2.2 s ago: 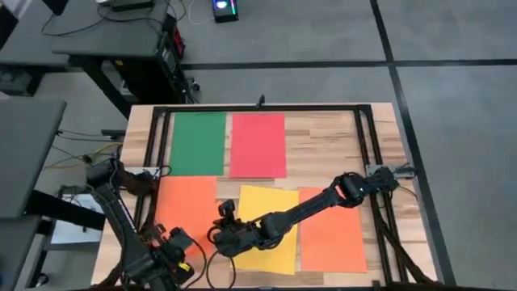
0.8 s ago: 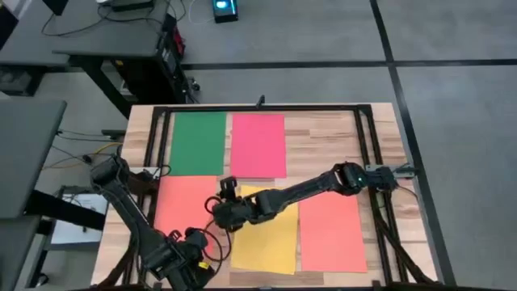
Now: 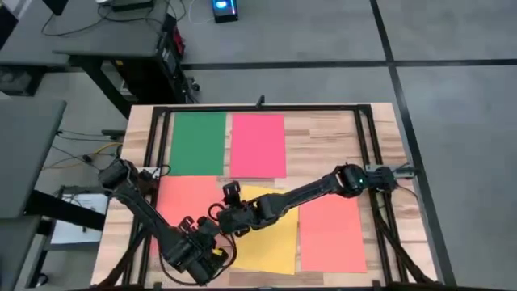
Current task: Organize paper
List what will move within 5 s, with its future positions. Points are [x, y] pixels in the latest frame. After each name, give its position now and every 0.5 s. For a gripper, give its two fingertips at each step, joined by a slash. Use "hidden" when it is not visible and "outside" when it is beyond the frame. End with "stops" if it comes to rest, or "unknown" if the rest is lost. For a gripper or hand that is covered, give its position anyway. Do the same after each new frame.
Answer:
orange paper sheet: [191, 215] [193, 214] [195, 214] [196, 214] [196, 214] [197, 214] [198, 213] [199, 213] [201, 214] [204, 214] [206, 215]
left gripper: [208, 224]/[212, 227] [210, 222]/[214, 226] [211, 222]/[215, 225] [210, 223]/[213, 226] [210, 222]/[213, 225] [211, 219]/[214, 223] [212, 217]/[215, 221] [213, 217]/[216, 220] [214, 217]/[218, 221] [214, 218]/[224, 225] [208, 222]/[219, 232]
right gripper: [217, 219]/[220, 226] [223, 217]/[226, 227] [230, 216]/[232, 229] [237, 215]/[239, 229] [248, 216]/[248, 226] [236, 212]/[237, 219] [226, 209]/[229, 213] [227, 206]/[229, 209] [228, 200]/[230, 203] [229, 199]/[231, 202] [229, 196]/[231, 199]

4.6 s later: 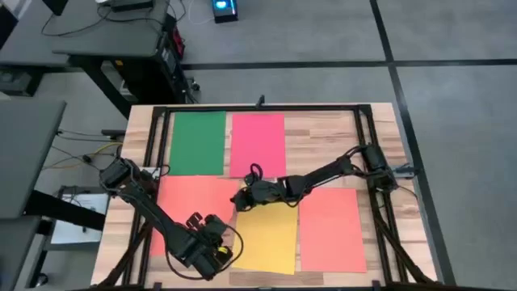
orange paper sheet: [185, 215] [185, 215] [185, 215] [185, 216] [185, 217] [187, 222] [189, 221] [190, 221] [191, 221] [193, 223] [195, 226]
left gripper: [214, 218]/[225, 226] [207, 223]/[217, 234] [181, 220]/[191, 229] [180, 212]/[188, 219] [179, 205]/[185, 210] [182, 209]/[187, 214] [183, 208]/[188, 213] [178, 204]/[183, 209] [179, 206]/[184, 211] [182, 210]/[187, 214] [184, 211]/[188, 216]

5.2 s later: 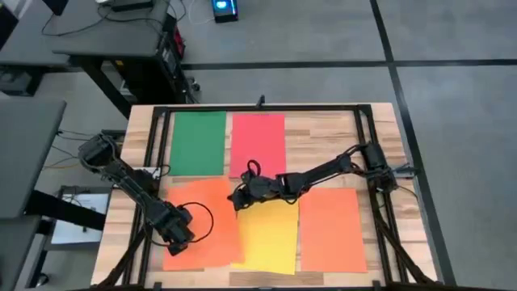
left gripper: [184, 211]/[189, 216] [184, 211]/[189, 216] [184, 211]/[189, 216] [183, 209]/[190, 215] [181, 207]/[190, 215] [180, 220]/[190, 229] [181, 233]/[190, 242] [181, 236]/[190, 245] [181, 236]/[190, 246] [187, 251]/[195, 259] [191, 261]/[196, 268]
right gripper: [227, 197]/[229, 200] [225, 197]/[226, 199] [217, 200]/[219, 203] [217, 200]/[218, 203] [216, 200]/[218, 203] [216, 199]/[217, 202] [216, 200]/[217, 203] [219, 201]/[221, 203] [227, 200]/[229, 203] [232, 202]/[234, 206] [235, 209]/[237, 214]

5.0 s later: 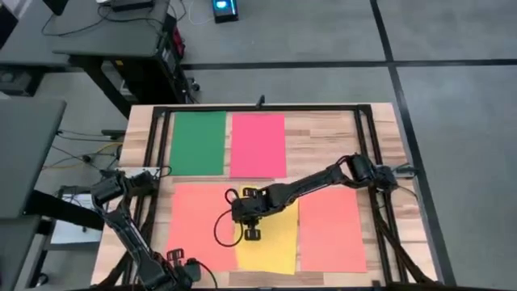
left gripper: [191, 261]/[196, 268] [186, 259]/[191, 266] [181, 258]/[186, 264] [177, 256]/[183, 263] [178, 256]/[185, 264] [178, 255]/[186, 264] [170, 236]/[180, 246] [165, 219]/[174, 228] [164, 212]/[173, 221] [166, 212]/[174, 220] [170, 215]/[176, 221]
right gripper: [235, 209]/[237, 214] [233, 210]/[235, 215] [231, 210]/[233, 215] [228, 202]/[230, 208] [225, 186]/[228, 192] [228, 175]/[230, 181] [228, 193]/[231, 201] [227, 215]/[229, 223] [228, 226]/[230, 234] stops

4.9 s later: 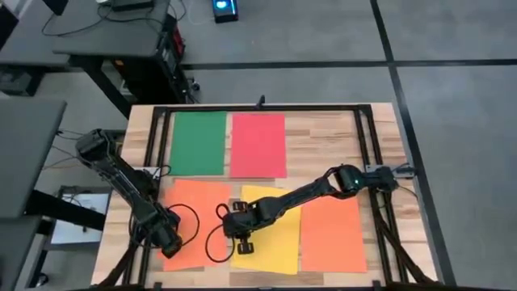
right gripper: [229, 226]/[231, 232] [227, 229]/[228, 235] [226, 229]/[227, 235] [226, 226]/[228, 232] [224, 226]/[226, 231] [223, 227]/[224, 233] [222, 229]/[224, 235] [222, 232]/[224, 238] stops

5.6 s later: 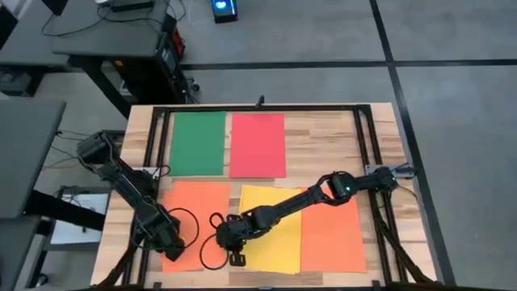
left gripper: [172, 219]/[178, 226] [171, 219]/[177, 226] [171, 217]/[179, 224] [178, 228]/[186, 238] [188, 248]/[195, 258] [188, 251]/[195, 261] [185, 249]/[191, 258] [183, 246]/[188, 254] [177, 230]/[185, 239] [175, 199]/[183, 209] [175, 171]/[183, 179]
right gripper: [221, 235]/[223, 241] [220, 236]/[221, 242] [220, 234]/[221, 241] [215, 188]/[217, 195] [216, 170]/[219, 177] [218, 175]/[221, 182] [218, 178]/[220, 185] [218, 180]/[220, 186] [220, 187]/[222, 194] [223, 192]/[225, 199] [225, 193]/[227, 200]

